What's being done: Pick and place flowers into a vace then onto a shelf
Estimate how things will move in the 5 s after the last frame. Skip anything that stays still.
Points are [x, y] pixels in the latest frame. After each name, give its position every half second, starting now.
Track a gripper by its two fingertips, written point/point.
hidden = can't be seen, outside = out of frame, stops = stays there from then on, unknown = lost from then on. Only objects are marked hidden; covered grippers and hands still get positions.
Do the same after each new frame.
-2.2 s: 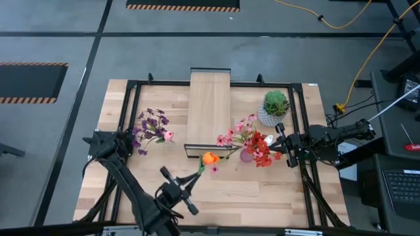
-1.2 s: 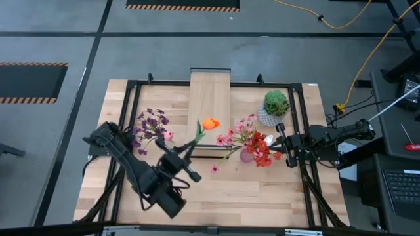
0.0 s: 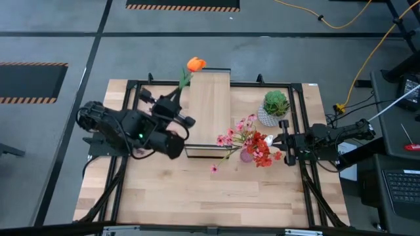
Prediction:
orange tulip: [187, 75] [198, 76] [209, 77] [198, 81] [192, 88] [188, 95] [186, 104] [185, 110] [185, 113] [186, 113] [182, 117]
robot's left gripper: [180, 88]/[180, 88] [181, 82]/[181, 83] [198, 87]/[198, 87] [192, 87]/[192, 87] [185, 94]/[185, 94] [182, 98]/[182, 98] [179, 111]/[179, 111] [181, 120]/[182, 120] stops

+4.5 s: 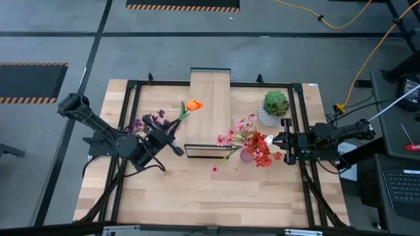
orange tulip: [186, 113] [182, 117] [180, 119] [180, 117] [177, 115] [177, 113] [177, 115] [177, 116] [172, 118] stops
robot's left gripper: [181, 119]/[181, 119] [180, 118]/[180, 119] [181, 127]/[181, 127] [178, 122]/[179, 122] [175, 117]/[175, 117] [175, 117]/[175, 117] [176, 120]/[176, 120] [176, 121]/[176, 121] [171, 125]/[171, 125] stops

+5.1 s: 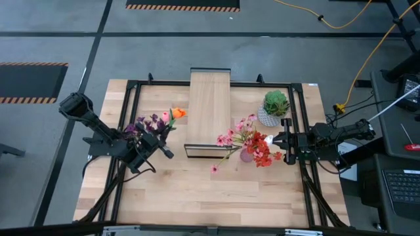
orange tulip: [173, 119] [171, 123] [169, 128] [168, 130] stops
robot's left gripper: [170, 125]/[172, 126] [169, 124]/[173, 127] [168, 126]/[172, 131] [165, 132]/[169, 136] [159, 127]/[162, 131] [158, 136]/[158, 136] [154, 168]/[154, 169] [165, 190]/[165, 190] [164, 191]/[164, 191] [158, 185]/[158, 185] [153, 173]/[153, 173]

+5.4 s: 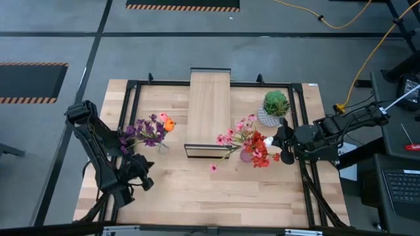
orange tulip: [166, 130] [166, 130] [166, 130] [166, 131] [166, 131] [165, 129] [169, 138] [166, 134] [161, 125] [170, 110] [180, 96]
clear glass vase with purple flowers: [152, 134] [152, 134] [152, 133] [152, 133] [152, 132] [150, 130] [154, 134] [151, 128] [147, 113] [161, 95] [176, 79]
robot's left gripper: [154, 163]/[154, 163] [155, 162]/[157, 165] [156, 154]/[162, 164] [155, 145]/[163, 152] [155, 138]/[163, 145] [156, 132]/[165, 139] [158, 134]/[164, 139] [156, 130]/[162, 135] [157, 119]/[162, 126] [172, 97]/[177, 105] [187, 87]/[190, 95]

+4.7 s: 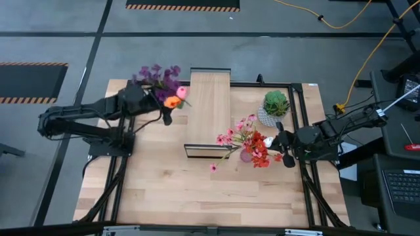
orange tulip: [171, 104] [186, 91] [202, 73] [210, 69] [213, 70] stops
clear glass vase with purple flowers: [165, 86] [184, 75] [199, 61] [206, 59] stops
robot's left gripper: [179, 91]/[183, 99] [193, 83]/[196, 91] [204, 71]/[207, 79] [209, 70]/[211, 78] [211, 72]/[213, 79] [213, 72]/[215, 79] [211, 71]/[214, 81] [200, 73]/[203, 83] [189, 92]/[189, 93] [171, 113]/[171, 113] [168, 114]/[168, 114]

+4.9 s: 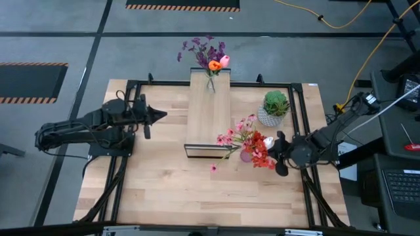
pink vase with red and pink flowers: [249, 146] [248, 146] [248, 146] [248, 146] [248, 146] [247, 146] [247, 146] [250, 144] [255, 137] [244, 130] [224, 124]
robot's right gripper: [262, 154]/[262, 154] [260, 156]/[260, 154] [257, 155]/[259, 145] [252, 155]/[255, 143] [248, 154]/[251, 142] [246, 153]/[250, 141] [247, 149]/[248, 145] [247, 149]/[248, 145] [252, 140]/[253, 136] [247, 125]/[248, 121] [226, 125]/[226, 120]

